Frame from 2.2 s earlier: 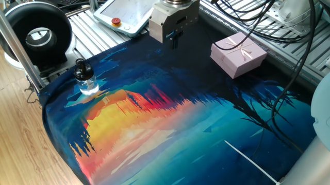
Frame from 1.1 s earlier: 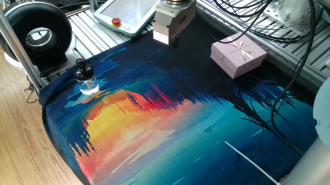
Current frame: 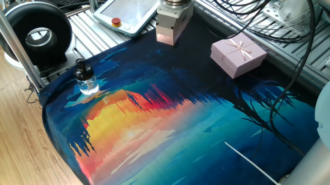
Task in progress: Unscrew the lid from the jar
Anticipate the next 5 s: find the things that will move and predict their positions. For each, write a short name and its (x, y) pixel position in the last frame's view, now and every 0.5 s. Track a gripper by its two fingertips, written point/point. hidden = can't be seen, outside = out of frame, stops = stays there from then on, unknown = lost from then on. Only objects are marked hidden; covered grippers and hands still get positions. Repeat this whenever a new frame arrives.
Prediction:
gripper: (175, 48)/(176, 46) (175, 48)/(176, 46) (175, 48)/(175, 47) (175, 47)/(176, 46) (174, 48)/(175, 47) (170, 51)/(171, 49) (169, 53)/(170, 52) (169, 58)/(171, 58) (172, 63)/(173, 62) (170, 65)/(172, 64) (169, 68)/(171, 67)

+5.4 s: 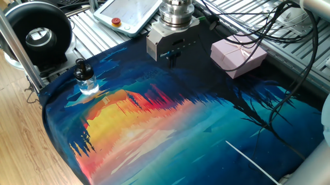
gripper: (171, 69)/(173, 68) (170, 70)/(172, 69) (172, 69)/(174, 68) (177, 67)/(179, 66) (185, 69)/(187, 68) (190, 69)/(192, 68) (190, 71)/(192, 70) (185, 71)/(186, 70) (173, 70)/(175, 69) (152, 68)/(153, 67) (133, 64)/(135, 63)

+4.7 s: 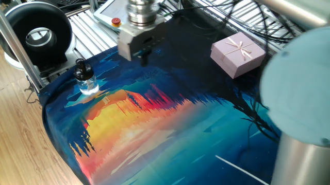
gripper: (143, 66)/(144, 65) (130, 63)/(132, 62) (131, 63)/(133, 62) (133, 65)/(135, 64) (134, 63)/(135, 62) (131, 60)/(132, 59) (112, 51)/(113, 50) (98, 47)/(99, 46) (99, 44)/(100, 42) (97, 43)/(98, 42) (94, 44)/(95, 43)

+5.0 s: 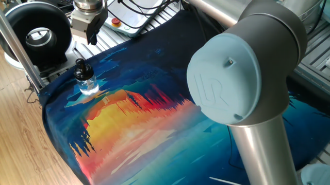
gripper: (94, 44)/(95, 43) (93, 49)/(94, 48) (91, 58)/(93, 54) (93, 64)/(94, 59) (88, 68)/(91, 59) (83, 69)/(87, 60) (82, 68)/(86, 59) (79, 67)/(83, 58) stops

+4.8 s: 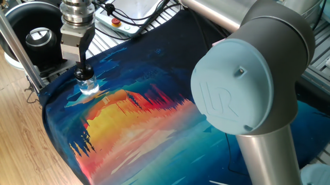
gripper: (81, 65)/(83, 61) (82, 64)/(84, 59) (83, 65)/(85, 60) (83, 66)/(84, 62) (82, 67)/(82, 63) (84, 66)/(83, 62) (87, 68)/(85, 64) (88, 68)/(86, 64) (90, 63)/(88, 59) (101, 54)/(100, 49) (108, 48)/(110, 44)

